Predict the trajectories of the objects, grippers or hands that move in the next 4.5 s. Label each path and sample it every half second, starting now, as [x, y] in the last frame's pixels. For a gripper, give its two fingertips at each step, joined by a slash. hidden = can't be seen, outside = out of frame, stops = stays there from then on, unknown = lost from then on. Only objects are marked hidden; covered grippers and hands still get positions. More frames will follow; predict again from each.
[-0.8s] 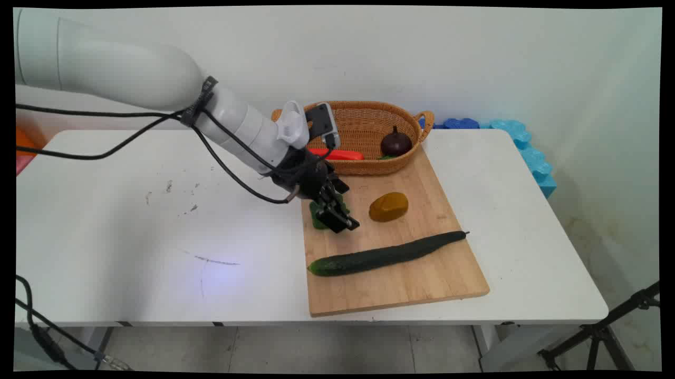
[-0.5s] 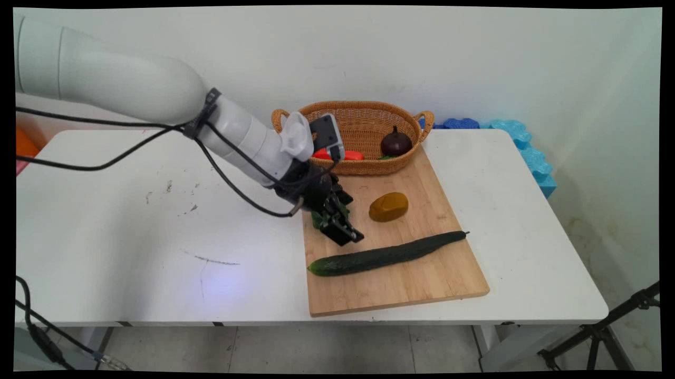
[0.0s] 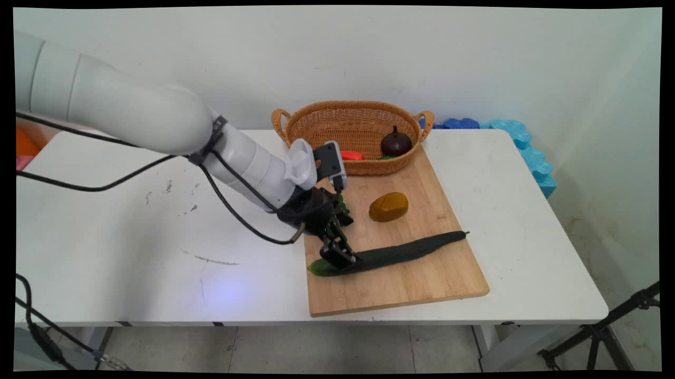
long dark green cucumber: [385, 256] [385, 256] [385, 256] [386, 253] [388, 215] [389, 177] [385, 146] [380, 116] [370, 112] [365, 114]
black robot gripper: [353, 262]/[350, 221] [353, 276]/[351, 234] [349, 273]/[354, 253] [349, 269]/[354, 250] [350, 231]/[355, 212] [350, 192]/[355, 174] [346, 160]/[351, 143] [341, 128]/[347, 112] [333, 123]/[339, 107] [328, 123]/[334, 107]

